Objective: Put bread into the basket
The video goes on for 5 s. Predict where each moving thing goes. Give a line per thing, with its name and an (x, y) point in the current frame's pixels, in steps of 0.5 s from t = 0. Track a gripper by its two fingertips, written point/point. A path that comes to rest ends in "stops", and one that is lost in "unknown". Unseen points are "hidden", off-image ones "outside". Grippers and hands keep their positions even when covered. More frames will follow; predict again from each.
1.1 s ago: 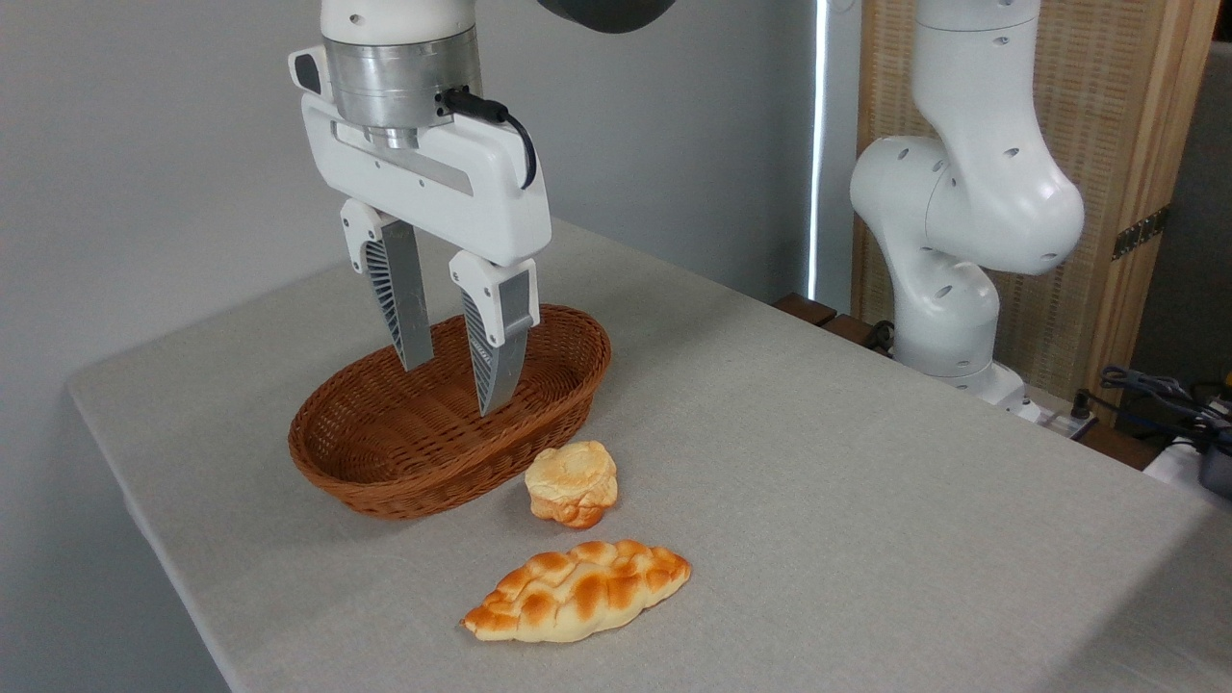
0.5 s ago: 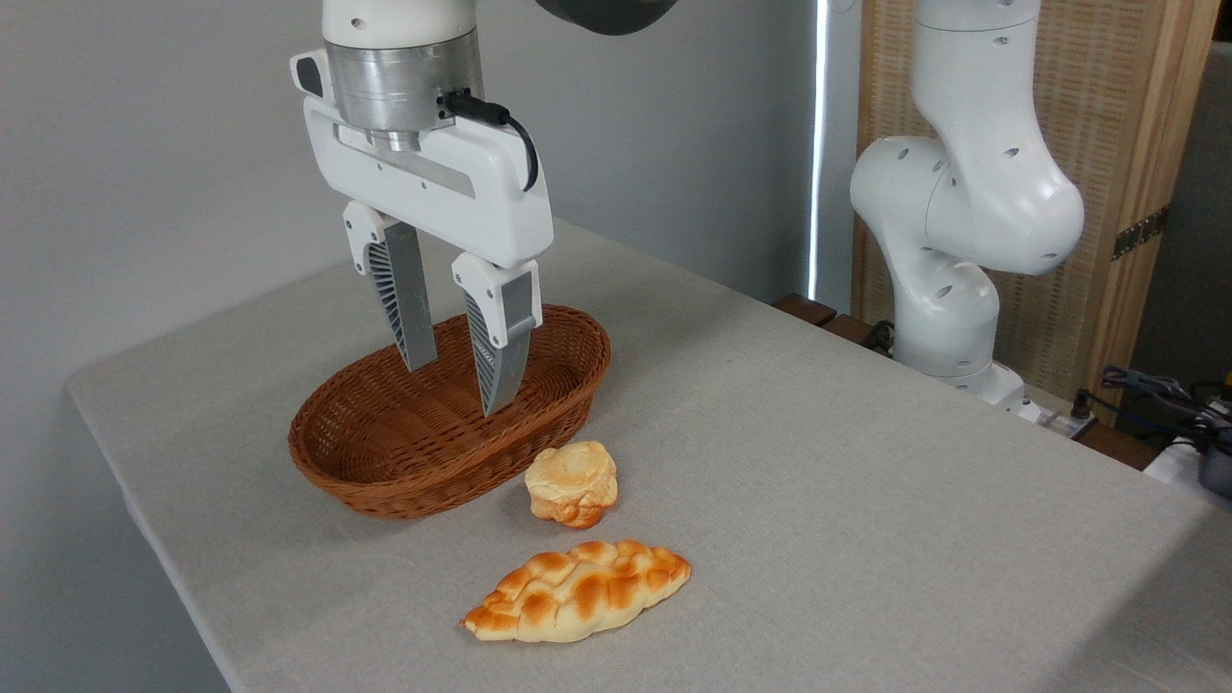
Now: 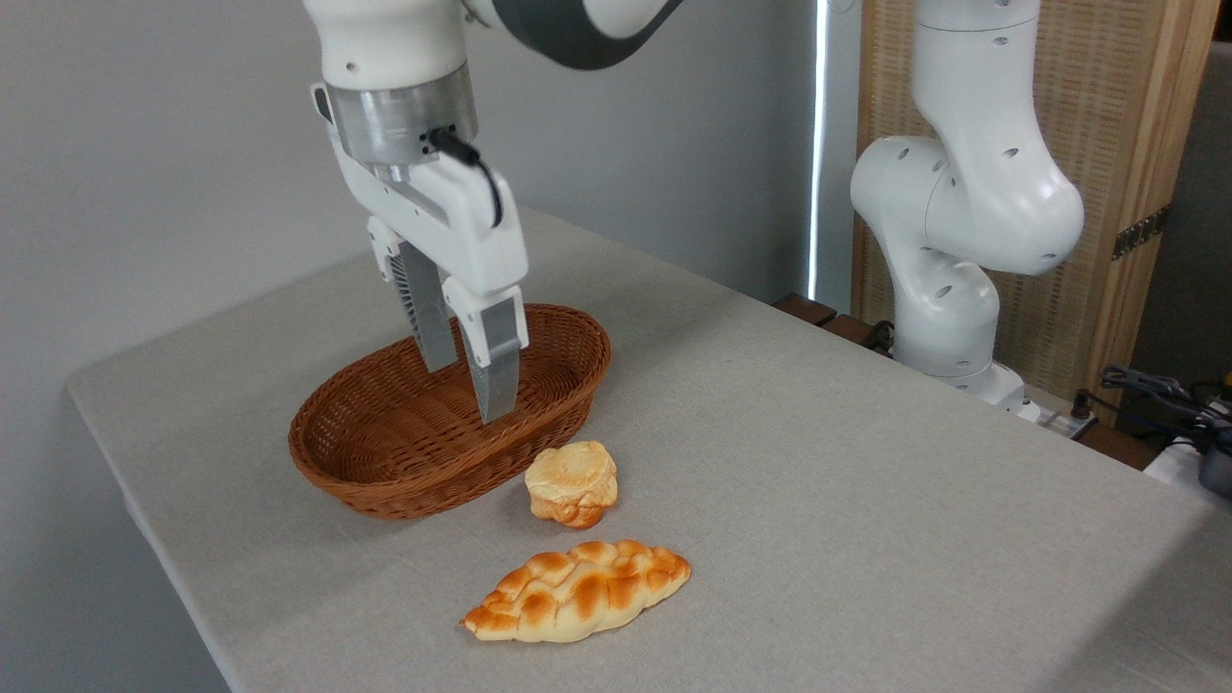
small round bread roll: (572, 483) (572, 483) (572, 483) (572, 483) (572, 483) (572, 484) (573, 470) (555, 408) (482, 390) (469, 392) (490, 412)
robot gripper: (489, 422)/(437, 370) (516, 452)/(529, 381) (545, 481)/(580, 409) (566, 506)/(618, 434) (558, 515)/(613, 446) (561, 517)/(612, 452) (570, 488)/(602, 443) (559, 420)/(582, 379) (496, 402)/(498, 368) (480, 400)/(478, 362) (485, 405)/(475, 353)

